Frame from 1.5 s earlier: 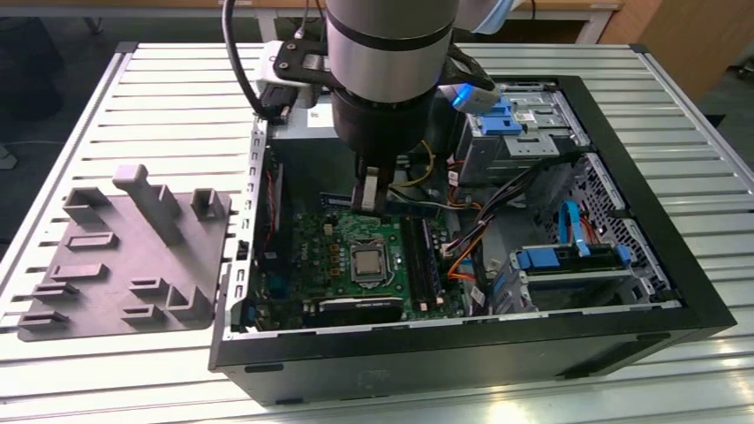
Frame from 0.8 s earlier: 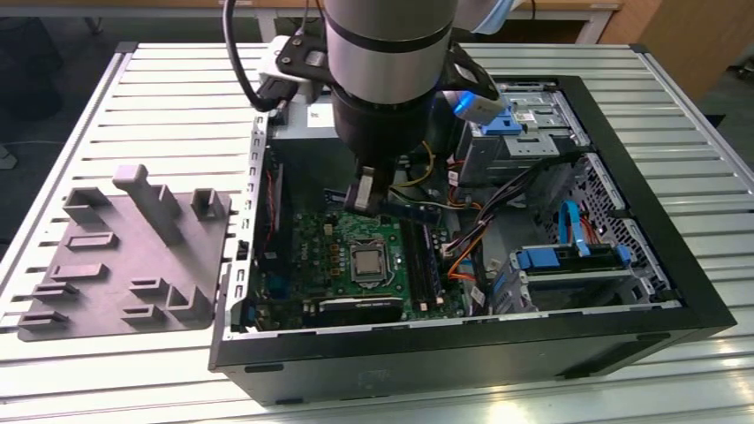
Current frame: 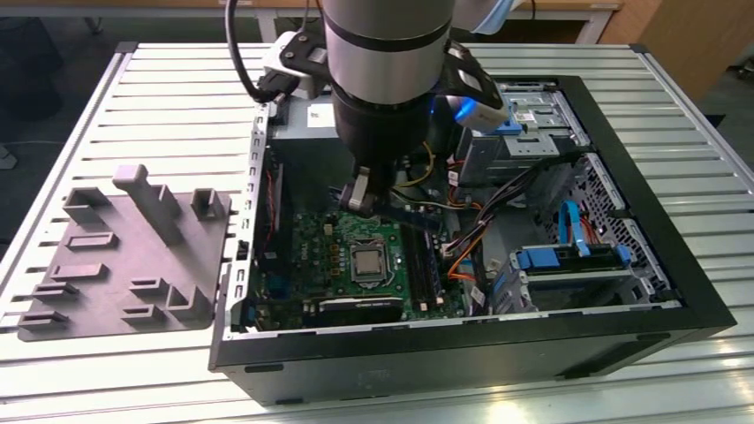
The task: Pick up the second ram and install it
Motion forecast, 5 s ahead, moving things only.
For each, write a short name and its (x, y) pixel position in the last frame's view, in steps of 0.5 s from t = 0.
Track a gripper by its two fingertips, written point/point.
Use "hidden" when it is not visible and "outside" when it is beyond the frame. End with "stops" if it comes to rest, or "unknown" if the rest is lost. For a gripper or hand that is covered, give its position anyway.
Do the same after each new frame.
RAM stick: (384, 208) (385, 212) (387, 215) (388, 218) (389, 220) (389, 223) (390, 226) (390, 229) (390, 232) stops
gripper: (379, 209)/(379, 210) (382, 212)/(381, 213) (383, 214)/(382, 215) (385, 217)/(384, 218) (387, 219)/(386, 221) (388, 222)/(387, 223) (389, 224)/(388, 225) (390, 227)/(389, 228) (391, 230)/(390, 231) (392, 233)/(391, 234) (393, 236)/(391, 237)

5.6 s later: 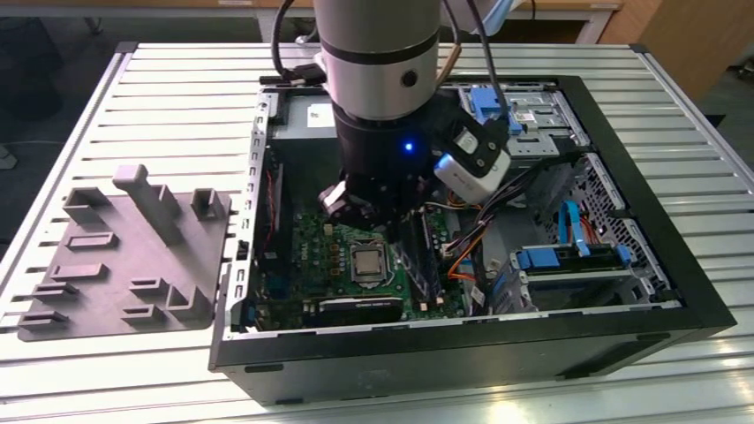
gripper: (393, 240)/(392, 240) (393, 243)/(392, 243) (394, 246)/(392, 246) (393, 249)/(392, 250) (393, 252)/(392, 253) (392, 255)/(391, 255) (391, 258)/(389, 258) (391, 258)/(389, 258) (390, 250)/(388, 250) (395, 247)/(394, 247) (399, 246)/(397, 246)

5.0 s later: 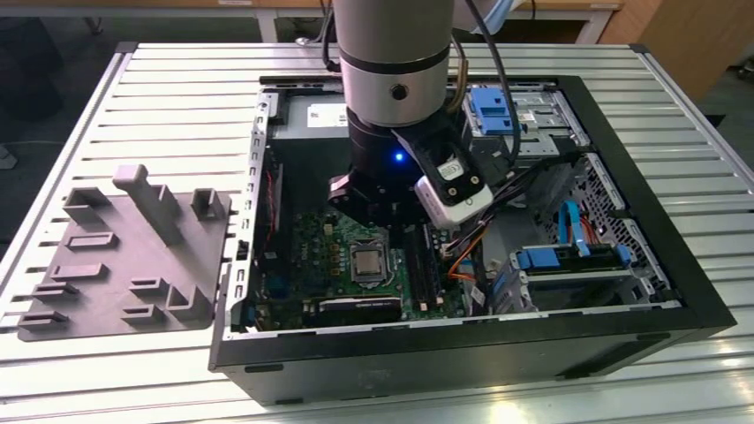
RAM stick: (396, 241) (396, 241) (399, 241) (404, 240) (413, 240) (417, 240) stops
gripper: (399, 246)/(397, 246) (399, 246)/(397, 246) (399, 245)/(397, 246) (405, 245)/(403, 245) (414, 244)/(413, 244) (418, 239)/(416, 239) stops

